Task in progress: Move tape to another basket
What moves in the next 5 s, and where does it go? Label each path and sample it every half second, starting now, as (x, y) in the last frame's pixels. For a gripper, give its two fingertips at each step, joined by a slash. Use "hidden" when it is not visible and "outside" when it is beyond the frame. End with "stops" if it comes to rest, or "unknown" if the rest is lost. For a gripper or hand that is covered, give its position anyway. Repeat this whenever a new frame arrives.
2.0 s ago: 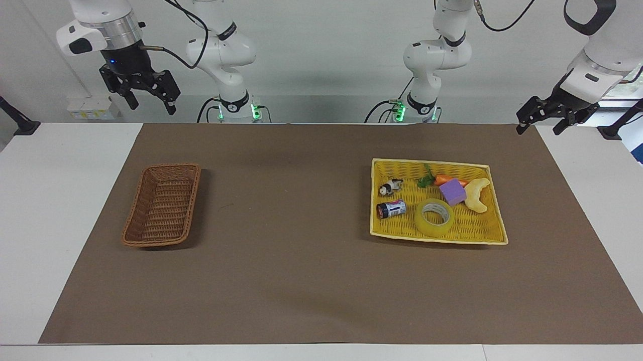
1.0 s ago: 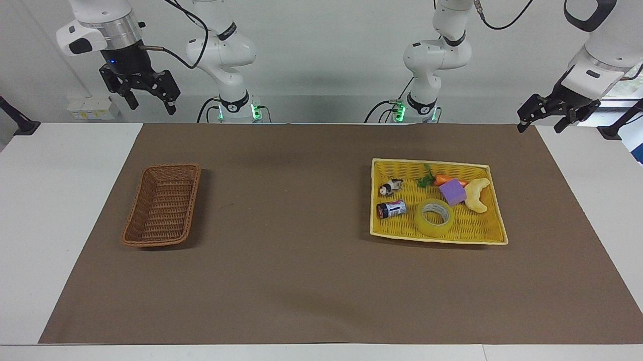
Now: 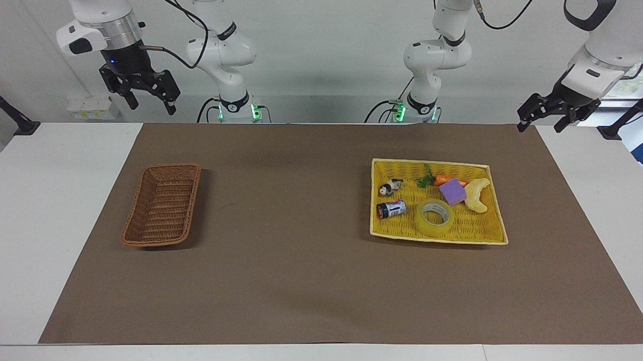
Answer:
robot's left gripper: (522, 129)/(557, 129) (519, 129)/(554, 130) (496, 147)/(530, 147) (480, 168)/(512, 167) (468, 181)/(499, 180) (449, 182)/(480, 183) (424, 197)/(454, 201) (438, 205)/(467, 210) (430, 215)/(457, 220) (434, 220)/(447, 223) (437, 221)/(444, 222)

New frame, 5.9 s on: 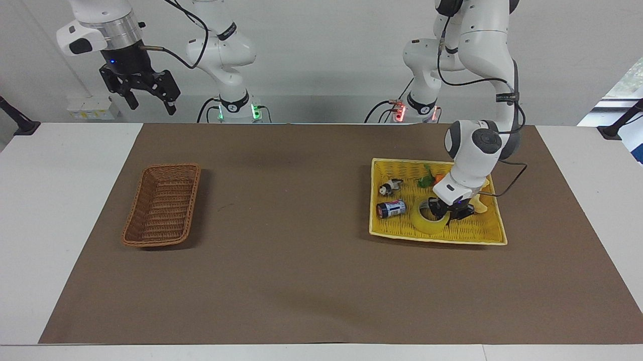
yellow tape roll: (430, 216) (445, 189) (456, 174) (423, 154) (368, 135) (359, 127) (350, 123) (348, 122) (348, 122) (347, 123) (342, 123)
robot's left gripper: (440, 222)/(447, 223) (458, 189)/(465, 190) (474, 170)/(482, 171) (434, 158)/(442, 158) (375, 145)/(382, 146) (361, 135)/(367, 138) (353, 134)/(359, 138) (353, 135)/(359, 138) (353, 135)/(359, 138) (351, 136)/(357, 139) (345, 136)/(351, 140)
robot's right gripper: (136, 107)/(172, 112) (136, 107)/(172, 112) (136, 107)/(172, 112) (136, 107)/(172, 112) (136, 107)/(172, 112) (136, 107)/(172, 112) (140, 108)/(175, 112) (209, 101)/(242, 93) (261, 117)/(289, 103) (300, 123)/(327, 109) (309, 123)/(337, 110)

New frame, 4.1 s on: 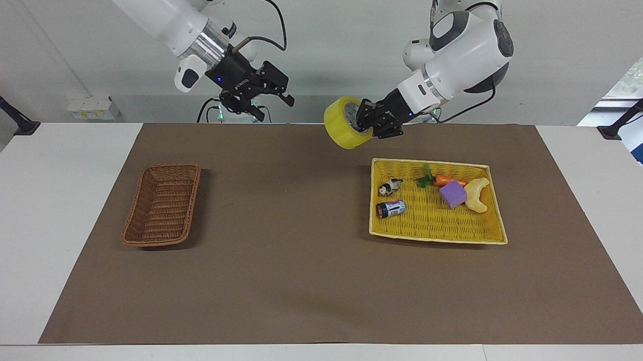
yellow tape roll: (348, 122) (346, 123) (337, 123) (334, 123) (325, 127) (301, 128) (256, 144) (205, 161) (178, 170) (167, 178) (167, 188)
robot's left gripper: (354, 135)/(359, 139) (351, 136)/(357, 140) (342, 135)/(348, 140) (334, 135)/(342, 141) (347, 125)/(372, 143) (407, 137)/(436, 148) (467, 150)/(501, 150) (497, 134)/(534, 133) (496, 129)/(532, 126) stops
robot's right gripper: (269, 118)/(296, 105) (307, 123)/(335, 110) (309, 123)/(337, 109) (314, 121)/(330, 113) (311, 125)/(322, 120) (295, 132)/(297, 131) (254, 146)/(254, 146) (193, 170)/(193, 170) (176, 173)/(176, 173) (163, 182)/(163, 182) (164, 191)/(164, 191)

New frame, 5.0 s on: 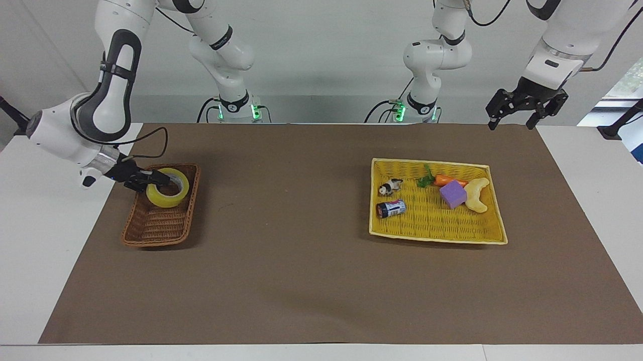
yellow tape roll: (167, 188) (167, 189) (168, 193) (166, 196) stops
robot's right gripper: (164, 191)/(164, 191) (165, 192)/(165, 192) (164, 195)/(168, 194) (148, 198)/(167, 193) (129, 206)/(158, 199) (147, 201)/(178, 201) (185, 190)/(214, 194) (180, 155)/(211, 159) (158, 115)/(190, 120) (151, 112)/(184, 117) (144, 107)/(178, 112)

